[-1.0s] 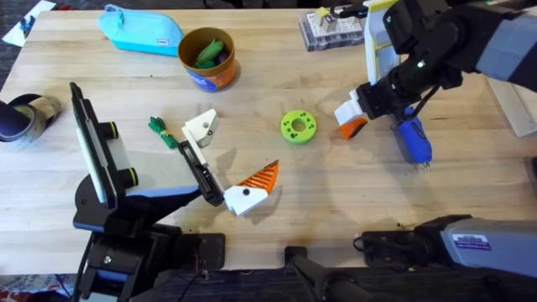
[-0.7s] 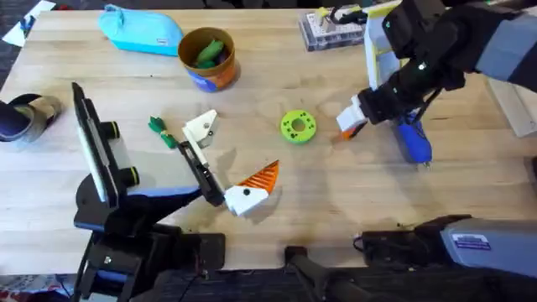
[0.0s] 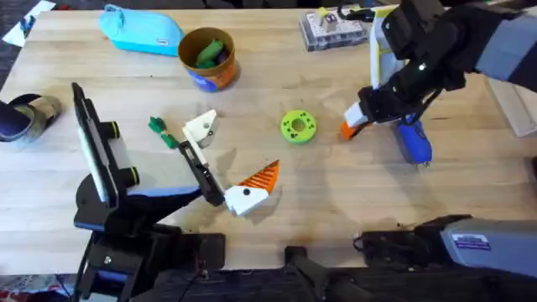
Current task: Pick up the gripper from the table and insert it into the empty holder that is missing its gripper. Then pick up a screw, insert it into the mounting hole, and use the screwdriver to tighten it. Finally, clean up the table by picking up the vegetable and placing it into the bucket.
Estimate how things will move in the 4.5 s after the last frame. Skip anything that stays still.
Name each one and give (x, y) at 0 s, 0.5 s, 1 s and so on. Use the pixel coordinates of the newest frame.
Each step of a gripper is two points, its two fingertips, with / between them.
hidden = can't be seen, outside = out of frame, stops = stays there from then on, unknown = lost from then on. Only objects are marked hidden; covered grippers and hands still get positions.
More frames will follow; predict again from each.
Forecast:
orange gripper finger piece: (355, 127) (357, 128) (326, 93) (267, 120) (234, 134) (226, 129) (218, 124) (212, 120) (210, 121) (207, 122)
robot's left gripper: (250, 121)/(278, 162) (250, 121)/(278, 162) (250, 121)/(278, 162) (250, 121)/(278, 162) (249, 120)/(278, 160) (245, 118)/(275, 155) (240, 114)/(272, 149) stops
robot's right gripper: (355, 125)/(362, 124) (360, 126)/(360, 126) (336, 92)/(336, 92) (275, 123)/(275, 123) (246, 123)/(246, 123) (240, 120)/(240, 120) (231, 113)/(231, 113) (225, 108)/(225, 108) (223, 109)/(223, 109) (216, 115)/(216, 115)

